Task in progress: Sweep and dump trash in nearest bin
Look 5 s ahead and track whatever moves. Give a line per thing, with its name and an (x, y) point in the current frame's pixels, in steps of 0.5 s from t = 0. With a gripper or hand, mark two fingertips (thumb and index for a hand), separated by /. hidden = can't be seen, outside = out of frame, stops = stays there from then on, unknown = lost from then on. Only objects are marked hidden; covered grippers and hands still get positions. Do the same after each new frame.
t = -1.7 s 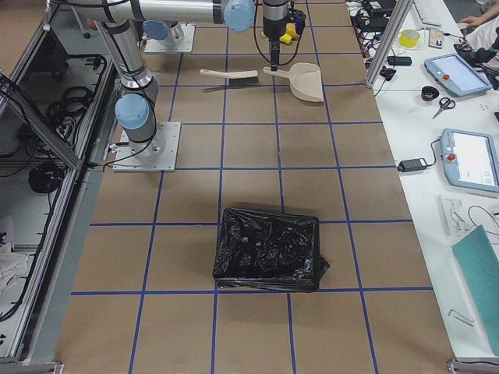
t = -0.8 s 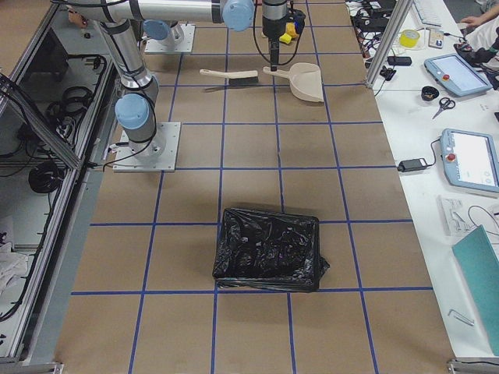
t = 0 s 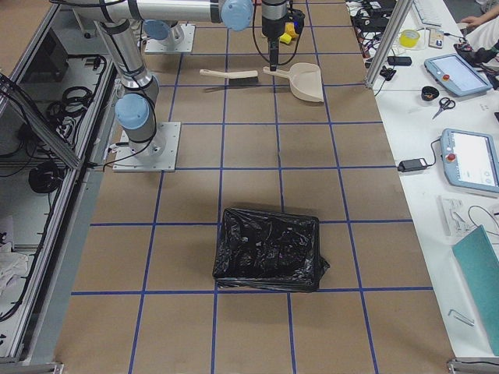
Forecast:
beige dustpan: (302, 80) (302, 80) (302, 80) (302, 80) (302, 80) (302, 80) (302, 80) (302, 80) (302, 79) (302, 69) (302, 44)
robot's left gripper: (264, 2)/(264, 10) (283, 11)/(284, 20) (302, 22)/(305, 31) (311, 36)/(315, 46) (295, 49)/(297, 60) (283, 58)/(285, 69) (277, 63)/(280, 74) (275, 68)/(277, 79) (275, 72)/(275, 78) (277, 67)/(276, 71) (283, 36)/(281, 39)
robot's right gripper: (272, 54)/(273, 70) (271, 53)/(272, 69) (256, 59)/(256, 74) (237, 66)/(237, 80) (221, 65)/(221, 78) (217, 63)/(217, 75) (209, 63)/(210, 75) (208, 68)/(209, 78) stops

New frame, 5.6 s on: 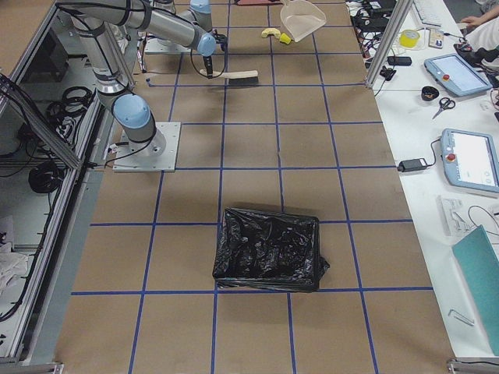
cream hand brush with black bristles: (233, 76) (234, 75) (234, 74) (235, 73) (249, 53) (268, 45) (275, 42) (276, 41) (278, 39) (275, 33) (272, 27)
beige dustpan: (301, 17) (295, 13) (288, 9) (282, 5) (282, 7) (282, 11) (283, 13) stops
robot's left gripper: outside/(275, 1) outside outside outside outside outside outside stops
robot's right gripper: (209, 71)/(210, 78) (208, 72)/(209, 79) (209, 72)/(210, 78) (210, 72)/(211, 76) (224, 51)/(224, 55) (245, 40)/(245, 43) (261, 39)/(261, 42) (268, 36)/(268, 39) (257, 34)/(257, 37) (253, 28)/(252, 32) (250, 21)/(250, 25)

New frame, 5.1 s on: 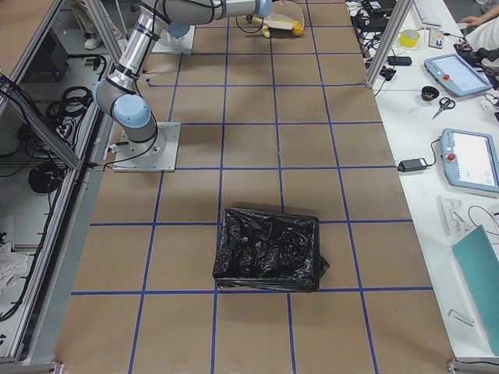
cream hand brush with black bristles: (271, 26) (273, 21) (276, 16) (282, 11) (291, 22) (292, 28) (286, 29) (283, 24) (281, 19) (278, 23) (275, 41)
pale yellow curved scrap: (267, 30) (269, 27) (269, 26) (270, 26) (270, 26) (270, 26) (270, 26) (270, 26) (270, 26) (271, 25) (273, 22)
robot's right gripper: (251, 19)/(250, 23) (252, 12)/(251, 17) (253, 6)/(251, 10) (259, 3)/(258, 8) (273, 18)/(273, 22) (273, 31)/(273, 35) (265, 27)/(265, 31) (258, 21)/(258, 25) (257, 16)/(257, 20) (258, 13)/(258, 17) (265, 23)/(265, 27)

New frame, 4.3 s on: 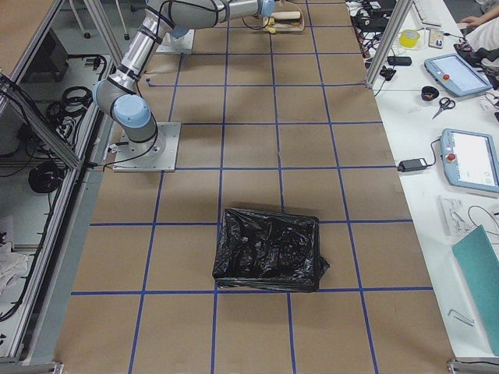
cream hand brush with black bristles: (279, 16) (276, 33) (273, 51) (270, 69) (257, 74) (244, 78) (240, 79) stops
pale yellow curved scrap: (270, 26) (272, 23) (274, 20) (277, 17) hidden hidden hidden hidden hidden hidden hidden
hand on the left: outside outside outside outside outside (417, 23)/(409, 26) (416, 24)/(408, 27) (415, 25)/(407, 28) (409, 26)/(401, 28) (399, 27)/(391, 29) (388, 28)/(381, 30)
robot's right gripper: (258, 14)/(257, 18) (263, 15)/(262, 19) (265, 40)/(265, 44) (246, 64)/(246, 68) (223, 75)/(223, 79) (217, 75)/(217, 78) stops

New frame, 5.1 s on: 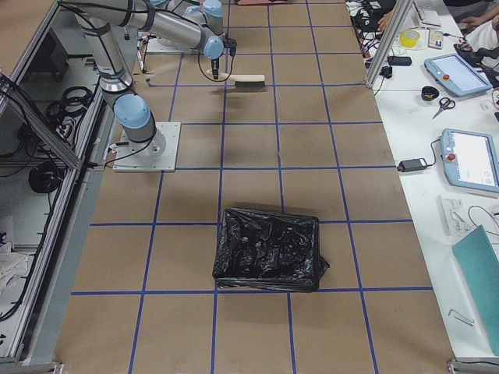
beige dustpan: hidden hidden hidden hidden hidden hidden hidden hidden (311, 14) (309, 31) (307, 49)
yellow tape roll: (409, 38) (410, 38) (410, 38) (410, 38) (412, 39) (414, 39) (415, 40) (417, 40) stops
hand on the left: (385, 28)/(378, 30) (384, 27)/(377, 29) (383, 27)/(376, 28) (382, 26)/(375, 27) (386, 23)/(379, 24) (390, 20)/(383, 22) (393, 17)/(387, 19) (393, 18)/(386, 19) (391, 19)/(385, 20) (386, 23)/(379, 24) (380, 27)/(372, 28)
hand on the right: (466, 26)/(459, 22) (466, 26)/(459, 22) (466, 26)/(459, 22) (466, 26)/(459, 22) (466, 26)/(459, 22) (466, 26)/(459, 22) (466, 26)/(459, 22) (466, 25)/(459, 22) (465, 25)/(458, 22) (461, 24)/(454, 22) (456, 24)/(449, 22)
robot's left gripper: outside outside outside outside outside outside outside outside (285, 2)/(282, 5) (286, 20)/(284, 23) (284, 37)/(283, 41)
robot's right gripper: (216, 75)/(216, 79) (217, 73)/(217, 78) (220, 68)/(220, 76) (227, 54)/(227, 66) (231, 40)/(231, 52) (237, 25)/(237, 38) (248, 28)/(248, 42) (259, 41)/(259, 55) (260, 47)/(259, 61) (262, 52)/(260, 67) (268, 51)/(268, 67)

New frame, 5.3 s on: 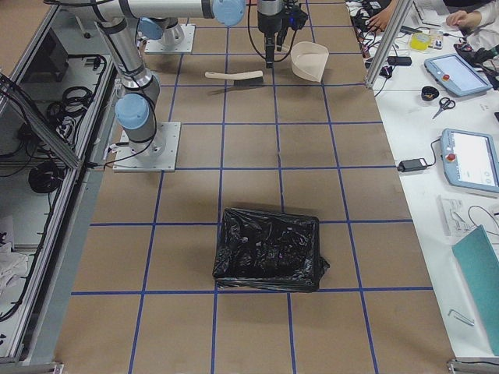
beige dustpan: (306, 59) (301, 73) (299, 77) stops
hand on the left: (377, 29)/(368, 30) (386, 18)/(378, 17) outside outside outside outside outside outside outside outside outside
hand on the right: (454, 23)/(447, 23) (453, 25)/(447, 24) (453, 25)/(446, 24) (447, 24)/(441, 23) (437, 21)/(430, 21) (426, 19)/(419, 19) (412, 26)/(404, 28) outside outside outside outside
robot's left gripper: (279, 49)/(277, 52) (273, 64)/(272, 67) (272, 69)/(272, 73) (272, 69)/(271, 73) (273, 64)/(273, 71) (271, 44)/(270, 55) (251, 12)/(250, 23) outside/(239, 9) stops

